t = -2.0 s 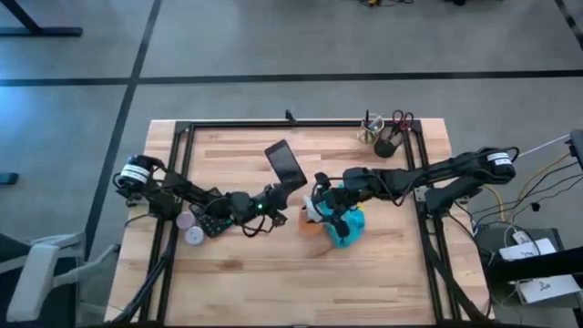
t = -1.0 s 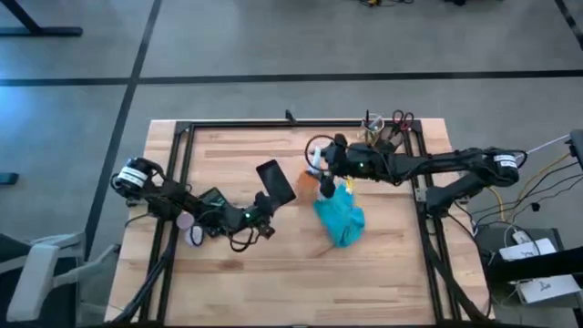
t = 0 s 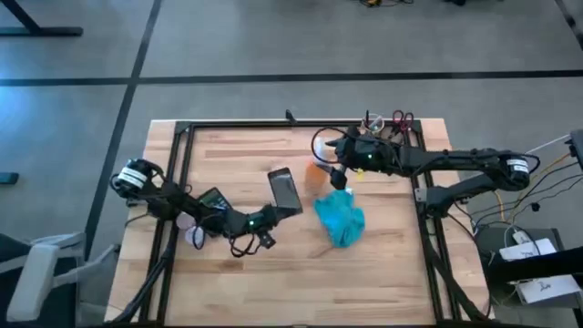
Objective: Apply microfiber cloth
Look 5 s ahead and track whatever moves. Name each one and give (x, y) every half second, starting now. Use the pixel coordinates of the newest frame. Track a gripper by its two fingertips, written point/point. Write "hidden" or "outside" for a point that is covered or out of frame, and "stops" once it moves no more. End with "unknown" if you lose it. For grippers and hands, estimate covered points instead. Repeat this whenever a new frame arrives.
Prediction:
smartphone with pink case: (285, 191) (283, 194) (280, 211) (284, 219) (289, 227) (293, 234) (295, 235) (296, 238) (298, 245) (300, 249) (303, 252)
teal microfiber cloth: (340, 217) (340, 217) (340, 217) (330, 222) (320, 228) (310, 233) (302, 235) (296, 238) (294, 242) (295, 240) (298, 212)
left gripper: (297, 209)/(298, 213) (294, 212)/(295, 217) (291, 228)/(292, 232) (295, 234)/(296, 239) (299, 241)/(300, 245) (302, 247)/(304, 251) (304, 250)/(306, 254) (307, 254)/(308, 258) (309, 260)/(311, 264) (311, 264)/(312, 269) (314, 269)/(315, 274)
right gripper: (316, 164)/(325, 143) (334, 196)/(339, 180) (332, 211)/(334, 202) (323, 219)/(324, 211) (314, 226)/(314, 220) (306, 233)/(305, 228) (299, 235)/(299, 230) (294, 237)/(294, 233) (295, 240)/(294, 235) (296, 238)/(295, 234) (298, 212)/(298, 207)

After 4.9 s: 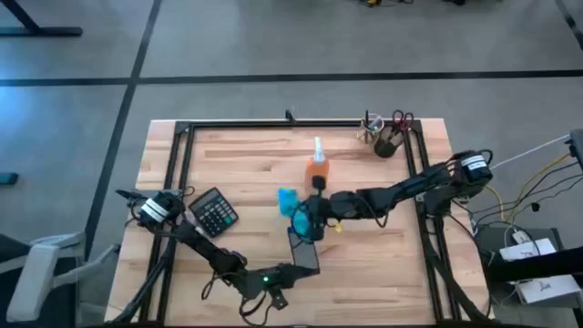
smartphone with pink case: (303, 251) (302, 252) (302, 252) (299, 249) (295, 246) (288, 238) (279, 223) (278, 220) (281, 221) (281, 223) (281, 226)
teal microfiber cloth: (295, 210) (310, 220) (295, 244) (293, 254) (304, 248) (317, 248) (301, 243) (289, 238) (283, 239) (288, 228) (290, 225)
left gripper: (314, 269)/(315, 273) (313, 271)/(314, 275) (313, 270)/(314, 275) (311, 267)/(312, 272) (307, 263)/(308, 267) (299, 249)/(299, 253) (284, 215)/(283, 215) (283, 205)/(280, 202) (285, 206)/(282, 204) (282, 207)/(279, 205) (281, 211)/(279, 208)
right gripper: (294, 210)/(294, 206) (312, 217)/(312, 212) (297, 243)/(296, 238) (297, 254)/(295, 250) (305, 251)/(306, 246) (313, 248)/(315, 243) (300, 244)/(302, 239) (284, 234)/(287, 230) (276, 235)/(279, 232) (285, 223)/(288, 220) (286, 218)/(290, 215)

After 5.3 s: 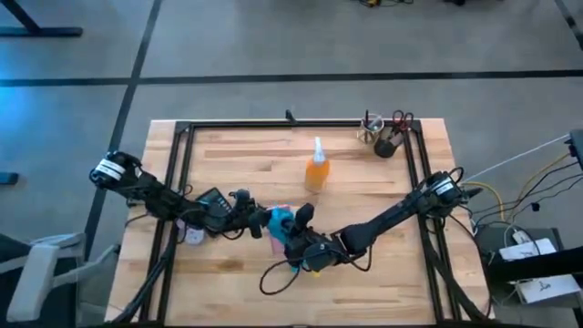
smartphone with pink case: (281, 229) (278, 246) (278, 241) (278, 235) (275, 235) stops
teal microfiber cloth: (286, 231) (303, 211) (278, 217) (272, 215) (272, 218) (274, 231) (276, 246) (276, 251) (273, 249) (277, 250) (280, 248)
left gripper: (281, 213)/(279, 210) (281, 229)/(279, 227) (281, 227)/(278, 225) (278, 220)/(276, 218) (275, 220)/(272, 218) (273, 220)/(270, 217) (272, 219)/(268, 215) (271, 217)/(267, 213) (275, 220)/(271, 216) stops
right gripper: (281, 225)/(284, 221) (291, 214)/(295, 210) (277, 220)/(278, 216) (273, 218)/(274, 214) (273, 221)/(273, 217) (273, 232)/(274, 228) (274, 244)/(275, 240) (272, 246)/(274, 241) (269, 247)/(271, 242) (277, 245)/(279, 241) (281, 241)/(284, 237)

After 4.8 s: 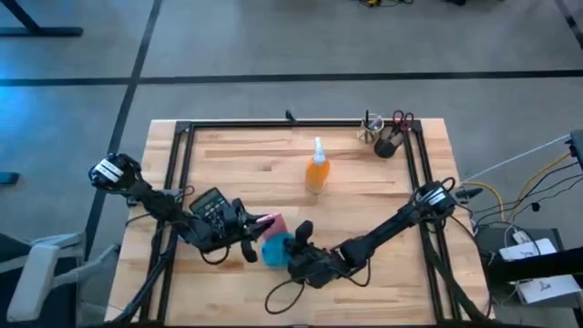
smartphone with pink case: (274, 231) (271, 232) (271, 242) (273, 232) (276, 222) (279, 214) (275, 220) (277, 226) (279, 232) (285, 237) (299, 242)
teal microfiber cloth: (280, 251) (280, 245) (284, 259) (283, 248) (280, 237) (275, 231) (286, 234) (289, 235) (292, 237) (296, 239) (304, 242)
left gripper: (275, 220)/(271, 216) (275, 222)/(271, 218) (275, 232)/(272, 227) (277, 220)/(273, 215) (279, 207)/(275, 204) (282, 199)/(278, 196) (277, 208)/(274, 204) (277, 218)/(275, 214) (278, 229)/(277, 223) (285, 237)/(285, 231) (304, 241)/(303, 235)
right gripper: (281, 244)/(284, 241) (281, 236)/(284, 232) (284, 250)/(287, 245) (280, 240)/(282, 235) (275, 231)/(277, 227) (274, 227)/(275, 222) (283, 226)/(285, 222) (286, 228)/(287, 224) (288, 230)/(289, 226) (294, 232)/(295, 227) (306, 234)/(307, 227)

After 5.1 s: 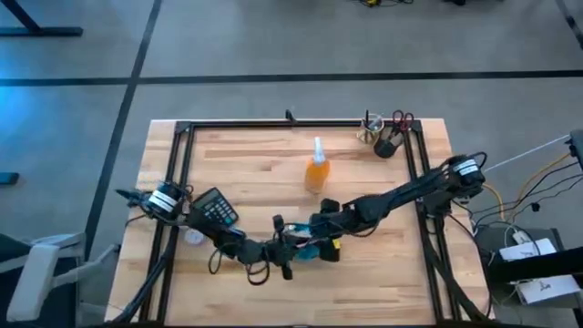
left gripper: (308, 241)/(307, 236) (317, 244)/(314, 240) (315, 246)/(313, 240) (312, 242)/(311, 236) (309, 235)/(307, 229) (306, 236)/(305, 229) (304, 241)/(303, 234) (300, 248)/(300, 236) (286, 250)/(287, 235) (282, 248)/(283, 233) (289, 242)/(289, 228)
right gripper: (308, 234)/(309, 227) (315, 233)/(314, 215) (323, 243)/(323, 225) (325, 254)/(326, 238) (322, 258)/(324, 242) (317, 260)/(319, 244) (308, 257)/(312, 243) (302, 253)/(304, 242) (308, 247)/(309, 239) (314, 247)/(315, 241) (316, 246)/(317, 239)

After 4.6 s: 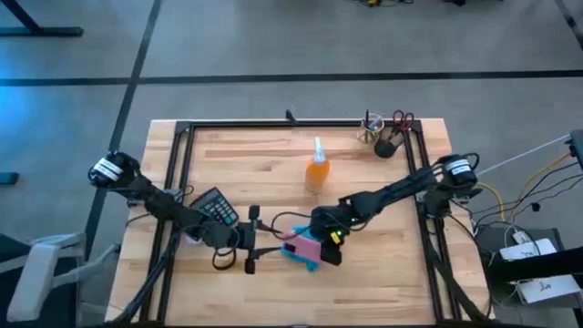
left gripper: (281, 248)/(282, 232) (291, 240)/(291, 227) (298, 240)/(298, 226) (297, 242)/(298, 226) (292, 239)/(293, 225) (296, 239)/(296, 227) (299, 240)/(298, 229) (295, 242)/(295, 230) (289, 242)/(289, 228) (288, 241)/(288, 227) (296, 240)/(294, 231)

